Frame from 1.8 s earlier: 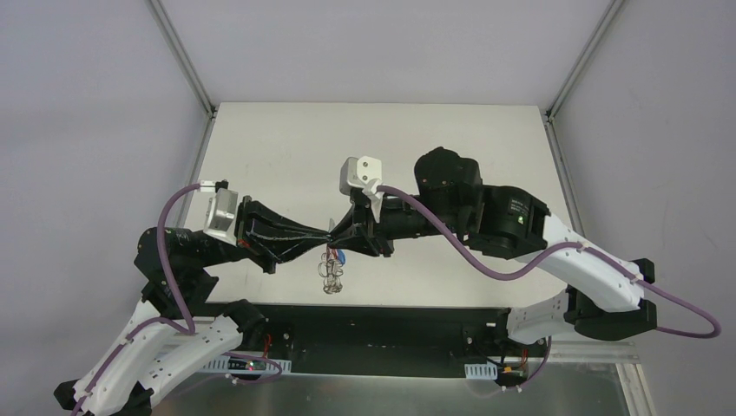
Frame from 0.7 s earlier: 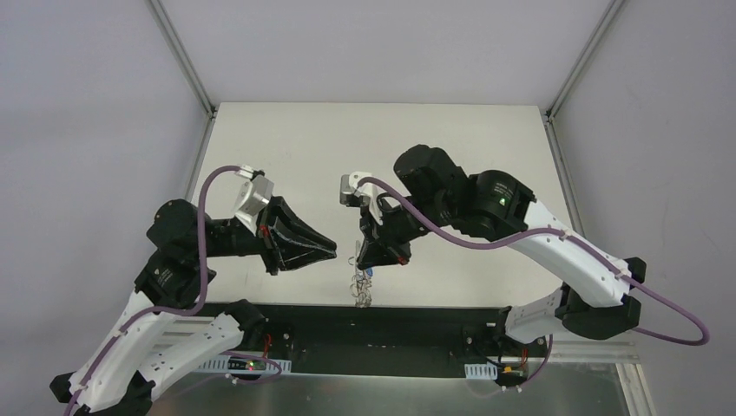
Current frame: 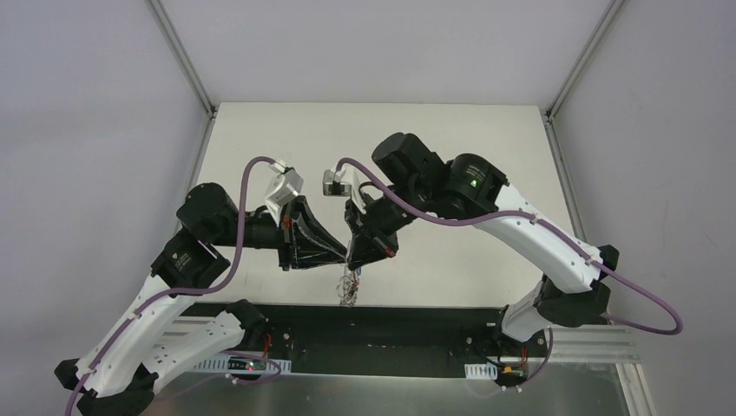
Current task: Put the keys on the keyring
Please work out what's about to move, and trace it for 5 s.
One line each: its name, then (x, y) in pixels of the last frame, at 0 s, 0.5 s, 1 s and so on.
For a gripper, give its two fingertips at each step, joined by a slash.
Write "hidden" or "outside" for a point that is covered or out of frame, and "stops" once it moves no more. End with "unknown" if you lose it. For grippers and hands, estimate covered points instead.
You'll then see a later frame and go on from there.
metal keyring plate with small rings: (348, 274) (345, 284) (344, 276) (345, 272) (336, 273) (336, 254) (339, 254) (336, 256) (335, 257) (340, 269) (345, 281)
key with red tag: (354, 278) (352, 279) (353, 278) (350, 277) (341, 268) (339, 255) (340, 255) (339, 255) (336, 255) (345, 269) (353, 282)
key with blue tag: (358, 271) (353, 276) (352, 275) (354, 270) hidden hidden (345, 257) (345, 256) (343, 258) (349, 271) (352, 280)
key with black tag: (348, 280) (347, 283) (346, 280) (346, 280) (337, 271) (337, 260) (343, 263) (337, 260) (333, 260) (341, 273) (347, 285)
robot's left gripper: (349, 251)/(348, 256) (348, 255)/(348, 260) (348, 259)/(348, 261) (344, 259)/(344, 260) (338, 248)/(338, 249) (338, 237)/(338, 238) (336, 236)/(336, 237) (335, 236)/(335, 238) (335, 236)/(335, 237) (336, 243)/(335, 249) (340, 256)/(339, 264)
robot's right gripper: (350, 265)/(350, 265) (348, 264)/(348, 264) (349, 265)/(349, 265) (347, 266)/(347, 263) (352, 261)/(353, 246) (340, 257)/(341, 242) (339, 245)/(340, 231) (338, 246)/(339, 234) (334, 244)/(334, 243) (339, 252)/(339, 251) (345, 265)/(345, 265)

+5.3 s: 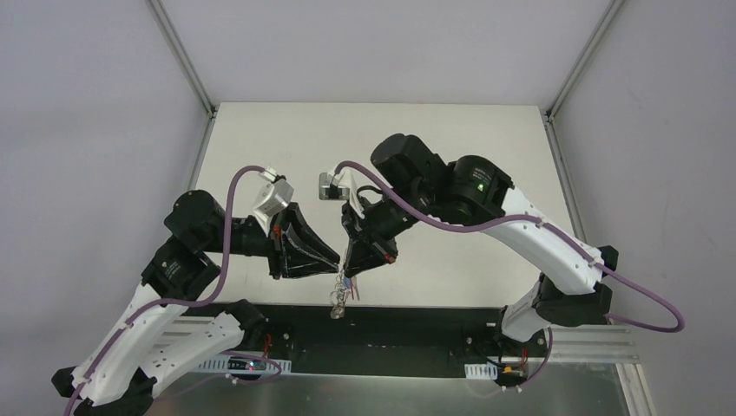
metal keyring plate with small rings: (342, 284) (343, 280) (342, 287) (336, 283) (336, 265) (334, 255) (333, 253) (325, 254) stops
key with red tag: (353, 287) (351, 287) (346, 291) (337, 280) (340, 261) (340, 250) (338, 244) (325, 246) stops
key with blue tag: (348, 283) (348, 283) (354, 285) (352, 280) (343, 264) hidden hidden (339, 255) (336, 248) hidden hidden
key with black tag: (343, 288) (344, 288) (342, 293) (333, 285) (337, 266) (339, 256) (338, 250) (320, 251) stops
robot's left gripper: (342, 259)/(340, 266) (343, 258)/(342, 265) (343, 263)/(343, 264) (339, 259)/(339, 260) (335, 242)/(335, 243) (335, 227)/(335, 228) (326, 224)/(326, 225) (321, 226)/(321, 227) (314, 224)/(314, 225) stops
robot's right gripper: (346, 272)/(346, 272) (345, 272)/(345, 272) (343, 272)/(343, 272) (343, 270)/(343, 261) (348, 264)/(348, 249) (340, 255)/(341, 239) (341, 239)/(343, 225) (337, 224)/(338, 210) (330, 231)/(331, 216) (324, 235)/(325, 221) (323, 231)/(323, 231)

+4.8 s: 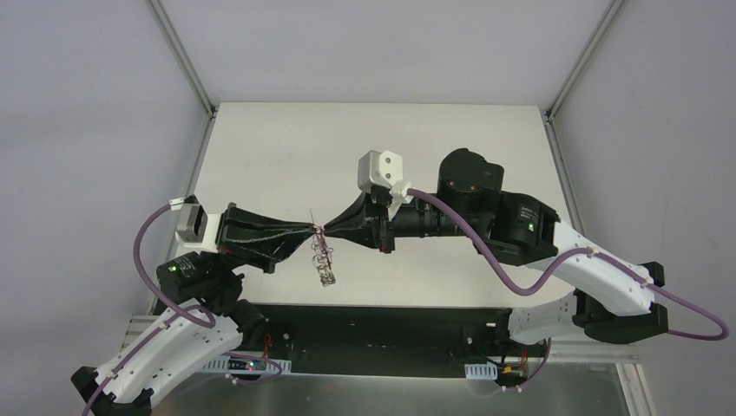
metal keyring plate with small rings: (322, 251) (319, 255) (315, 250) (310, 254) (325, 254) (327, 261) (330, 269) (327, 274) (331, 273) (333, 273) (325, 279)
key with red tag: (322, 242) (322, 247) (319, 247) (317, 248) (323, 248) (326, 256) (330, 264) stops
key with blue tag: hidden (325, 261) (336, 246) hidden (341, 254) (340, 261) (339, 267) hidden (338, 274) (341, 272) (341, 280)
key with black tag: (323, 249) (319, 251) (314, 252) (313, 251) (316, 254) (321, 261) (327, 267) (328, 271) (330, 271) (331, 271) (325, 274)
robot's left gripper: (313, 223)/(313, 224) (313, 224)/(312, 225) (313, 224)/(313, 225) (313, 224)/(313, 225) (318, 224)/(318, 225) (324, 230)/(324, 232) (327, 242)/(327, 244) stops
robot's right gripper: (323, 230)/(324, 228) (323, 232)/(323, 232) (321, 232)/(321, 232) (317, 234)/(317, 232) (344, 237)/(349, 212) (367, 249)/(374, 212) (369, 244)/(368, 206) (356, 238)/(345, 202) (346, 237)/(327, 204) (338, 234)/(311, 208) (330, 246)/(319, 239)

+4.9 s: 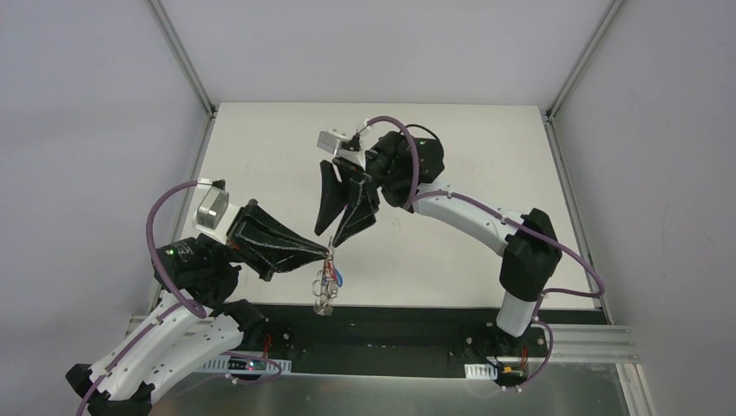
metal keyring plate with small rings: (327, 277) (321, 288) (333, 287) (348, 262) (363, 237) (373, 214) (382, 199) (381, 194) (379, 200) stops
key with red tag: (331, 269) (321, 273) (330, 277) (345, 255) (359, 233) (364, 215) (370, 188) (372, 176) (370, 179) (377, 187) (381, 190)
key with blue tag: (338, 278) (351, 289) (361, 299) (377, 276) (394, 253) (402, 235) (399, 223) (386, 217) (382, 221) (388, 223) (392, 223)
key with black tag: (327, 271) (319, 286) (319, 290) (326, 265) (333, 240) (345, 208) (362, 184) (366, 174) stops
robot's left gripper: (327, 248)/(327, 249) (322, 249)/(321, 250) (324, 240)/(321, 250) (322, 218)/(323, 236) (325, 215)/(327, 231) (326, 211)/(330, 226) (313, 203)/(323, 217) (300, 204)/(321, 221) (293, 206)/(324, 226) (275, 205)/(309, 220) (276, 204)/(311, 218)
robot's right gripper: (332, 243)/(317, 233) (334, 254)/(334, 254) (348, 257)/(347, 256) (368, 242)/(368, 242) (381, 198)/(381, 198) (380, 188)/(380, 188) (391, 164)/(391, 164) (389, 169)/(389, 169) (392, 184)/(392, 184) (387, 181)/(407, 189) (395, 158)/(425, 166)

